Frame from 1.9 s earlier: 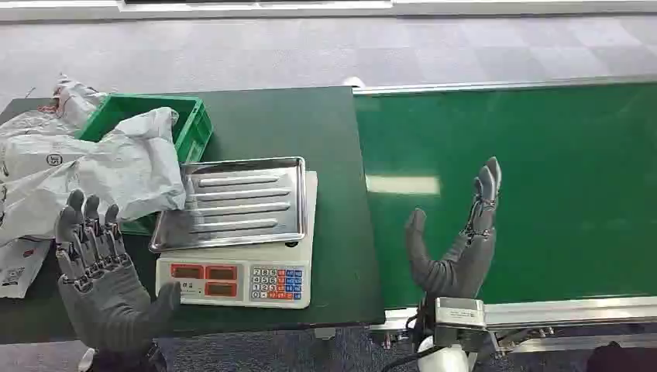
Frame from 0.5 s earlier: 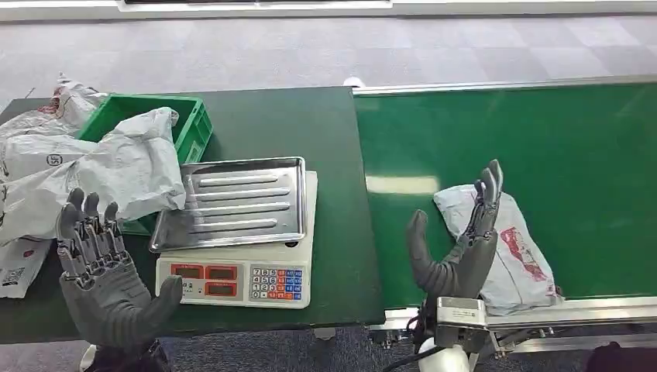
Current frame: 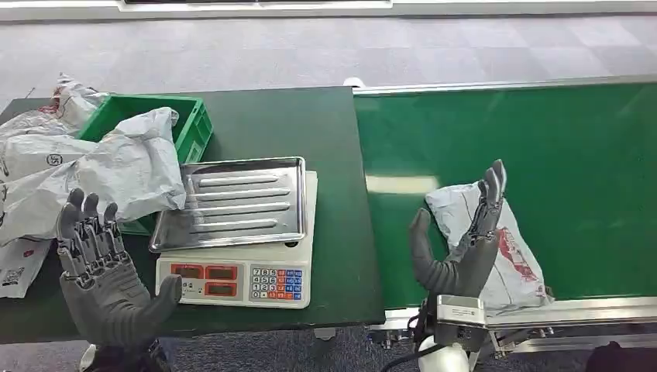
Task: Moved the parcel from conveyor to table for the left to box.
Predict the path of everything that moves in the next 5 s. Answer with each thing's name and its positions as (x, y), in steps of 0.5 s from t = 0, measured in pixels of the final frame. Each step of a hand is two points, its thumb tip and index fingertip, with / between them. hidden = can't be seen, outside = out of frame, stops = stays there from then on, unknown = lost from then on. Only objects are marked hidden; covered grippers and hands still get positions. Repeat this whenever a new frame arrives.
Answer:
white plastic mailer parcel: (488, 250) (478, 249) (469, 249) (462, 250) (454, 250) (447, 252) (441, 256) (426, 263) (457, 246) (540, 202) (564, 199)
left robot hand: (176, 277)/(112, 206) (178, 284)/(121, 210) (182, 287)/(131, 209) (178, 283)/(126, 204) (161, 277)/(103, 200) (159, 274)/(99, 201) (160, 275)/(100, 203) (158, 275)/(98, 204) (156, 276)/(97, 206) (154, 279)/(95, 210) (158, 277)/(101, 209)
right robot hand: (423, 211)/(491, 171) (499, 209)/(557, 175) (526, 220)/(569, 194) (480, 232)/(504, 211) (432, 239)/(451, 209) (423, 255)/(444, 232) (421, 265)/(439, 245) (411, 270)/(426, 254) (436, 251)/(453, 241) (500, 204)/(528, 202) (544, 178)/(569, 190)

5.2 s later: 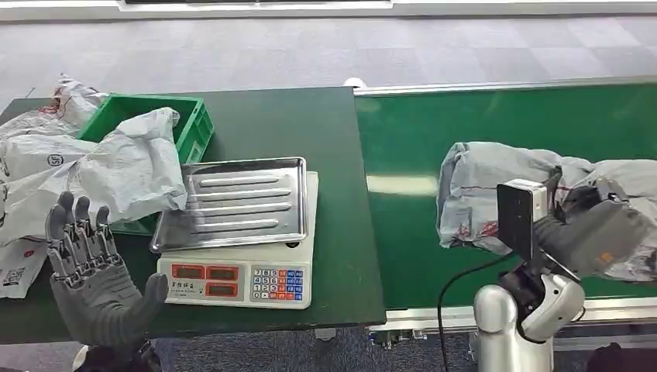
white plastic mailer parcel: (563, 206) (305, 187) (259, 201) (249, 203) (249, 203) (252, 201) (257, 196) (261, 193) (232, 176) (94, 127) (29, 81)
left robot hand: (160, 275)/(104, 209) (170, 261)/(120, 190) (170, 263)/(119, 194) (186, 270)/(128, 198) (245, 272)/(197, 195) (295, 266)/(280, 202) (306, 249)/(311, 212) (312, 236)/(326, 215) (261, 198)/(252, 182) (99, 117)/(76, 111) (69, 40)/(43, 33)
right robot hand: (555, 173)/(577, 191) (338, 172)/(359, 168) (298, 196)/(313, 186) (423, 166)/(445, 183) (631, 165)/(655, 228) (649, 194)/(655, 262) (630, 178)/(655, 224) (611, 167)/(655, 194) (582, 164)/(655, 181) (533, 159)/(655, 150) (499, 154)/(652, 116)

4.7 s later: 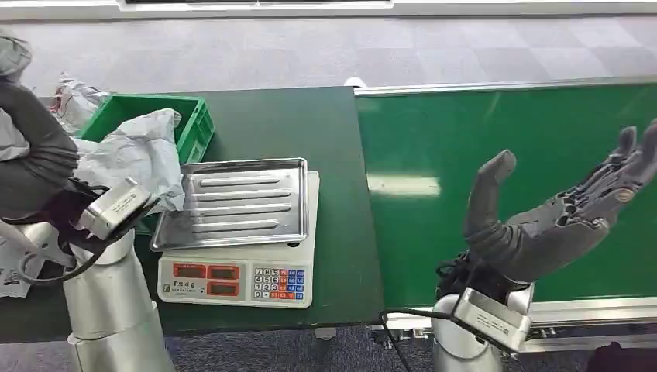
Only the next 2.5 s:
white plastic mailer parcel: (2, 108) (46, 64) (121, 128) (106, 145) (94, 159) (86, 168)
left robot hand: (12, 87)/(0, 82) (107, 8)/(72, 0) (192, 84)/(174, 58) (182, 97)/(169, 73) (174, 110)/(157, 88) (167, 119)/(144, 101)
right robot hand: (509, 155)/(655, 125) (493, 153)/(651, 110) (494, 154)/(651, 111) (494, 154)/(651, 111) (489, 159)/(640, 116) (481, 165)/(625, 122)

